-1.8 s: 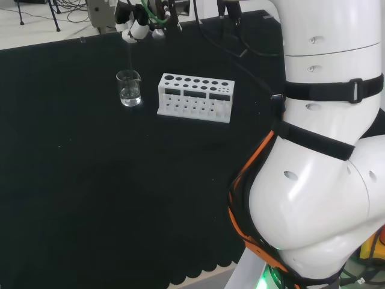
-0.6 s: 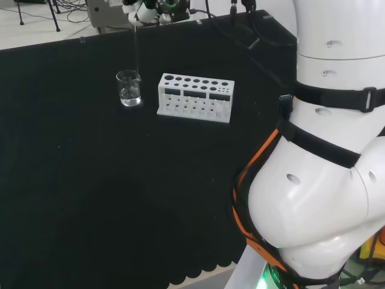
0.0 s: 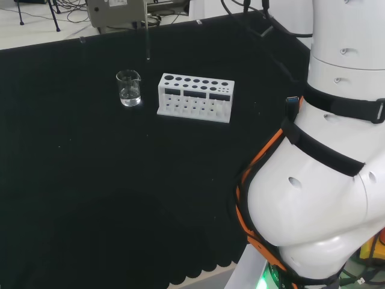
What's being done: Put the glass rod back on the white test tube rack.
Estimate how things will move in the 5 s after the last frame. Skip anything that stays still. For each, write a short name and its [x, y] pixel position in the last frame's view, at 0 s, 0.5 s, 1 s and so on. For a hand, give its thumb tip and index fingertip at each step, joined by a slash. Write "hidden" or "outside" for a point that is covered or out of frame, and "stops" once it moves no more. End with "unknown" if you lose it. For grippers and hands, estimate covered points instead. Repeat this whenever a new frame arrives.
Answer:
glass rod: [147, 21] [161, 20] [171, 21] [174, 27] [176, 33] [175, 37] [177, 40] [177, 42] [177, 42] [175, 43] [175, 45]
five-fingered robot hand: outside outside outside outside [176, 11]/[173, 2] [175, 15]/[171, 4] [177, 19]/[172, 8] [177, 22]/[173, 10] [176, 22]/[172, 11] [175, 23]/[170, 12] [175, 26]/[171, 15]

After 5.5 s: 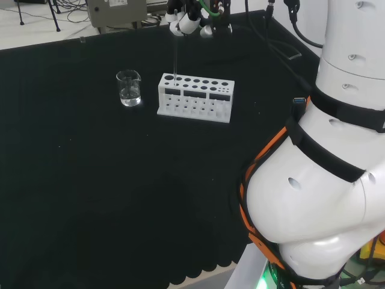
glass rod: [176, 48] [176, 46] [176, 41] [178, 45] [177, 48] [176, 51] [176, 54] [178, 58] [179, 64] stops
five-fingered robot hand: [175, 30]/[171, 19] [175, 30]/[171, 19] [176, 26]/[172, 14] [177, 29]/[173, 18] [177, 33]/[173, 22] [176, 36]/[172, 25] [175, 39]/[171, 28] [177, 42]/[173, 32] [180, 48]/[175, 38] stops

